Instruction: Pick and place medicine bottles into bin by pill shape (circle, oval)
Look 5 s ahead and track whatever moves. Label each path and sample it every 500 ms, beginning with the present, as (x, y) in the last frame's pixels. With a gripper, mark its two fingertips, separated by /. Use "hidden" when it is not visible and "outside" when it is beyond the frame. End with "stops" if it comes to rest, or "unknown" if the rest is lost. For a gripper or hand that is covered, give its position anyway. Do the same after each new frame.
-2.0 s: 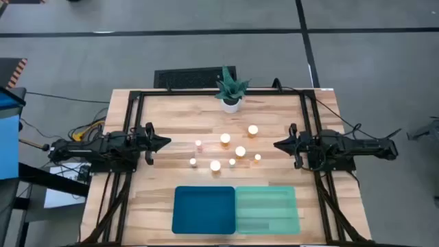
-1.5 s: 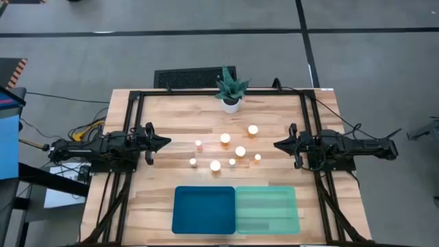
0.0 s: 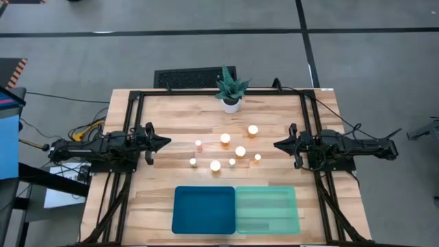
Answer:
robot's left gripper: (171, 140)/(171, 140) (171, 140)/(171, 140) (170, 135)/(170, 135) (169, 132)/(169, 132) (162, 123)/(160, 124) (147, 112)/(141, 114) (145, 103)/(139, 106) (152, 103)/(148, 107) (155, 105)/(152, 109) (156, 106)/(153, 110) (158, 108)/(156, 112)
robot's right gripper: (274, 146)/(273, 144) (274, 146)/(273, 144) (274, 146)/(273, 144) (274, 145)/(274, 143) (282, 135)/(281, 135) (293, 122)/(292, 121) (287, 106)/(287, 104) (268, 114)/(270, 111) (263, 146)/(267, 137) (257, 161)/(261, 151) (255, 159)/(260, 149)

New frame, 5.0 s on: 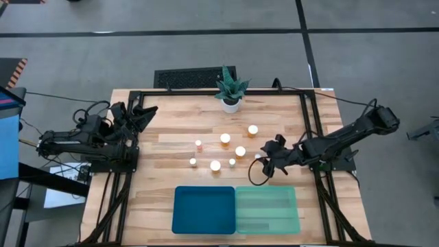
small orange pill bottle: (257, 158) (257, 158) (257, 158) (257, 158) (262, 171) (275, 202) (282, 215) (280, 207) (277, 200) stops
robot's right gripper: (255, 159)/(260, 149) (253, 161)/(257, 151) (252, 160)/(256, 153) (253, 159)/(255, 155) (257, 167)/(258, 163) (279, 203)/(278, 200) (280, 216)/(280, 210) (274, 206)/(275, 200) (272, 198)/(275, 193) stops

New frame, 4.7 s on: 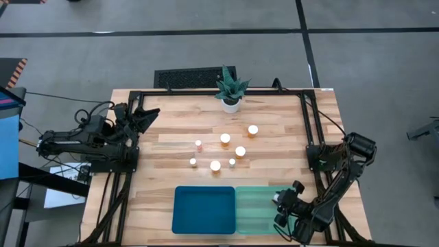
robot's right gripper: (272, 199)/(276, 191) (271, 202)/(276, 192) (260, 172)/(267, 162) (246, 149)/(252, 139) (218, 166)/(219, 154) (211, 173)/(211, 162) (212, 171)/(212, 160) (214, 171)/(213, 155) (213, 168)/(213, 153) (213, 172)/(212, 157) (218, 168)/(218, 154)

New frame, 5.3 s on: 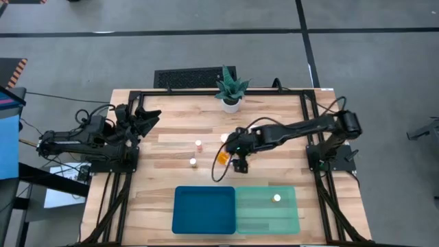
large orange pill bottle: (224, 158) (219, 165) stops
large orange pill bottle: hidden (240, 152) (240, 152) (240, 152) (240, 150) (230, 153) (209, 165) (204, 182) (200, 199) hidden hidden
robot's right gripper: (231, 162)/(232, 147) (238, 158)/(240, 144) (236, 159)/(238, 145) (237, 156)/(239, 146) (238, 155)/(239, 146) (230, 152)/(231, 142) (203, 177)/(201, 164) (191, 196)/(188, 184) (200, 206)/(197, 195) (201, 203)/(198, 192) (201, 202)/(198, 191)

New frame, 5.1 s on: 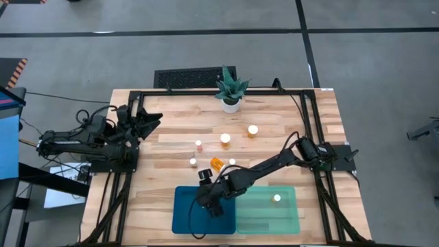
robot's right gripper: (201, 202)/(198, 191) (202, 200)/(199, 189) (202, 200)/(199, 189) (202, 201)/(199, 189) (202, 201)/(199, 189) (201, 200)/(197, 185) (200, 166)/(198, 150) (191, 168)/(188, 154) (191, 172)/(188, 159) stops

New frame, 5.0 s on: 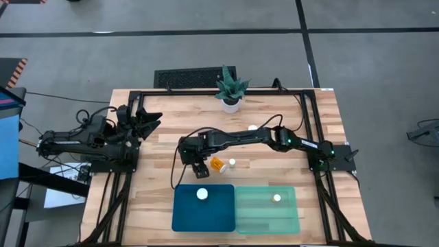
small white-capped pill bottle: hidden hidden hidden hidden hidden hidden (293, 196) (282, 211) (282, 213) hidden hidden
robot's right gripper: (193, 170)/(191, 158) (193, 167)/(191, 160) (194, 166)/(193, 161) (205, 158)/(204, 152) (243, 170)/(244, 162) (257, 217)/(259, 209) (291, 196)/(295, 190) (279, 213)/(281, 207) (281, 214)/(283, 208) stops

